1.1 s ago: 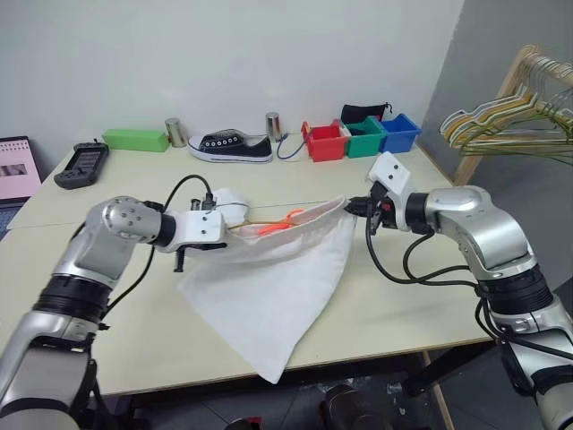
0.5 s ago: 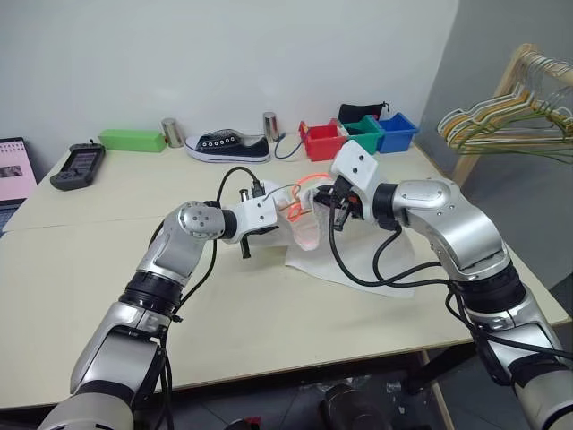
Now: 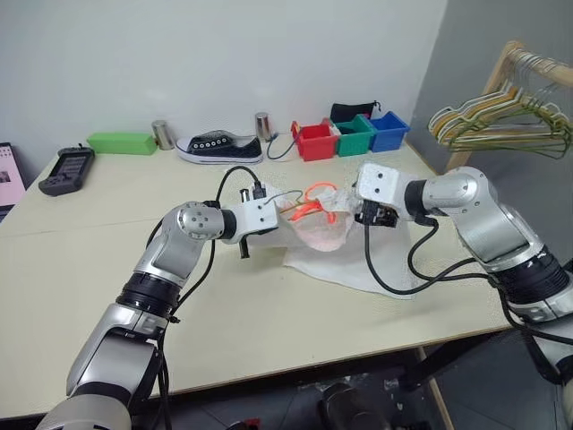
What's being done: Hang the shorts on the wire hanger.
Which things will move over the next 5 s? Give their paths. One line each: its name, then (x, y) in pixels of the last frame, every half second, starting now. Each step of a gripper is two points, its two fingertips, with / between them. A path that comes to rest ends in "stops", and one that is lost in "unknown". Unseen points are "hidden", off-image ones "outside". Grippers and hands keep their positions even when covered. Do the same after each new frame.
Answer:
white shorts with orange drawstring: (333, 238) (329, 239) (331, 239) (332, 240) (333, 239) (341, 236) (379, 240) (483, 246) (514, 226) (479, 228) (508, 220)
yellow wire hanger: (312, 211) (320, 218) (322, 220) (324, 219) (327, 218) (350, 211) (412, 209) (539, 199) (551, 170) (483, 181) (533, 162)
left gripper: (281, 215)/(278, 211) (283, 225)/(282, 220) (283, 226)/(282, 221) (284, 222)/(283, 217) (280, 234)/(278, 198) (300, 207)/(286, 168) (359, 190)/(334, 150) (447, 178)/(415, 135) (461, 173)/(429, 128) (452, 172)/(421, 127) (450, 172)/(419, 128)
right gripper: (347, 211)/(350, 196) (356, 228)/(356, 197) (355, 232)/(355, 201) (353, 233)/(353, 202) (354, 226)/(354, 218) (368, 230)/(371, 224) (419, 233)/(424, 230) (528, 219)/(534, 219) (534, 193)/(540, 193) (487, 199)/(493, 199) (525, 183)/(531, 185)

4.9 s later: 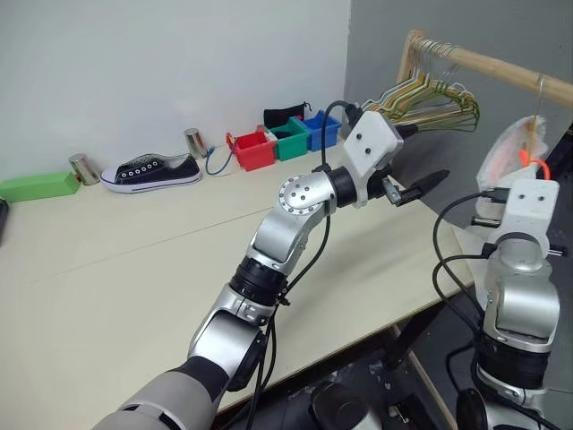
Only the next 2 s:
white shorts with orange drawstring: (504, 218) (517, 226) (509, 228) (504, 236) (505, 237)
yellow wire hanger: (528, 159) (547, 170) (538, 170) stops
left gripper: (449, 172)/(418, 127) (451, 173)/(420, 129) (446, 173)/(415, 129) (419, 179)/(391, 138) (360, 171)/(324, 140)
right gripper: (520, 184)/(526, 185) (537, 182)/(544, 185) (530, 180)/(537, 182) (510, 171)/(551, 178) (497, 153)/(567, 159)

